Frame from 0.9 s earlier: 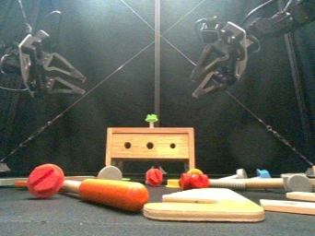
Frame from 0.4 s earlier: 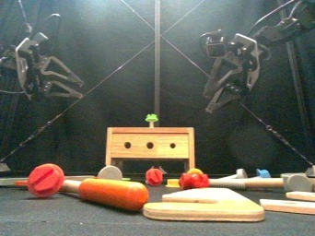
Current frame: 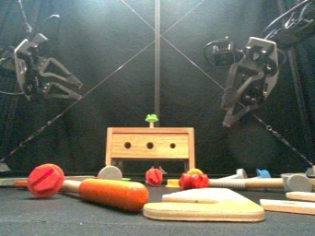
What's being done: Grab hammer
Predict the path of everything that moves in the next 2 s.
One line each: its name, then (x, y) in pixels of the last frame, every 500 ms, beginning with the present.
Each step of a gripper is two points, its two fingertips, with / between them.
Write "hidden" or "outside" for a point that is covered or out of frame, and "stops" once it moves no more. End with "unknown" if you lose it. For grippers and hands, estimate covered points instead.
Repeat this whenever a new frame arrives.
right gripper: (223, 109)/(225, 126) (262, 151)/(260, 149) (262, 169)/(260, 167) (277, 182)/(271, 177) (274, 188)/(270, 184)

